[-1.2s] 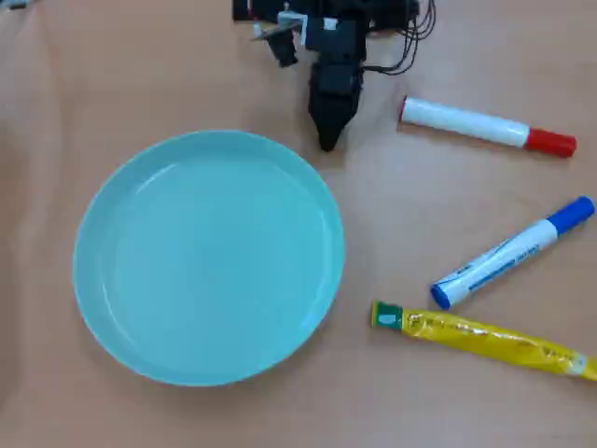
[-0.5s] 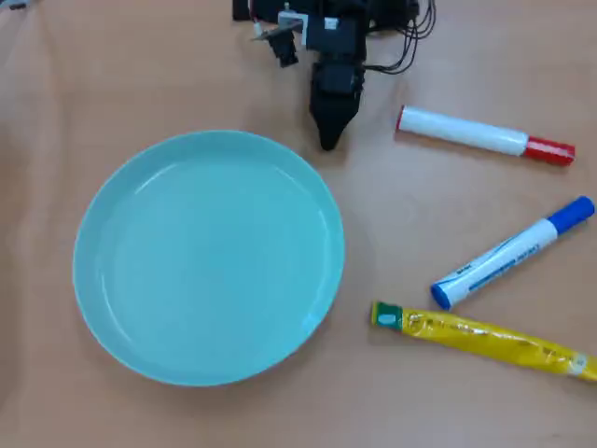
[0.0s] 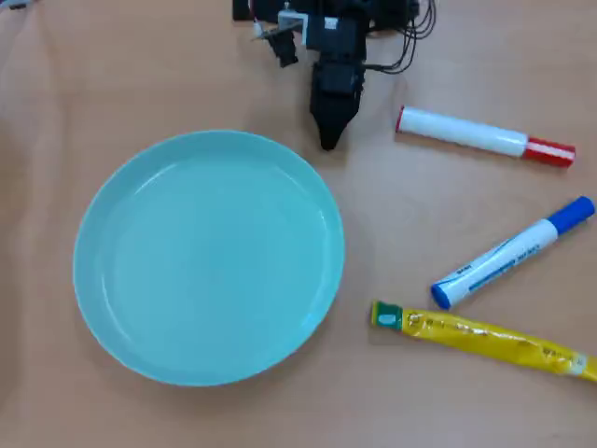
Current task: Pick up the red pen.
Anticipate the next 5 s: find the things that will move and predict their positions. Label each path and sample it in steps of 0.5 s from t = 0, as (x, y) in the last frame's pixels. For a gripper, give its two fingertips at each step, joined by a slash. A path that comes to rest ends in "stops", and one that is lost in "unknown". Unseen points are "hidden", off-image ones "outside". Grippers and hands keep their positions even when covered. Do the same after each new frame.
red-capped white marker pen: (486, 137) (487, 132) (486, 138) (487, 133) (488, 132) (487, 134) (486, 138) (488, 133) (486, 136) (494, 128) (504, 127)
black robot gripper: (328, 149)/(328, 145) (343, 117)/(343, 113) (378, 65)/(378, 62) (424, 23)/(423, 21) (458, 48)/(456, 45) (482, 85)/(486, 75) (487, 113)/(514, 80) (489, 151)/(516, 113) (480, 159)/(505, 118) (490, 157)/(506, 127) (512, 153)/(516, 130)

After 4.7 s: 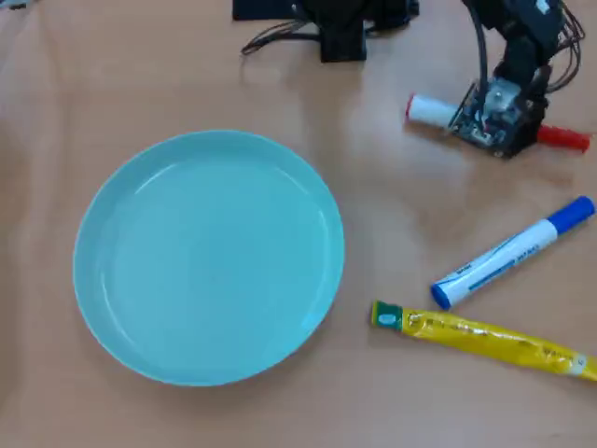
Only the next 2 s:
red-capped white marker pen: (498, 125) (508, 128) (494, 104) (479, 80) (472, 91)
black robot gripper: (501, 150)/(509, 129) (519, 155)/(521, 131) (507, 133)/(511, 112) (494, 110)/(502, 93) (481, 133)/(485, 107)

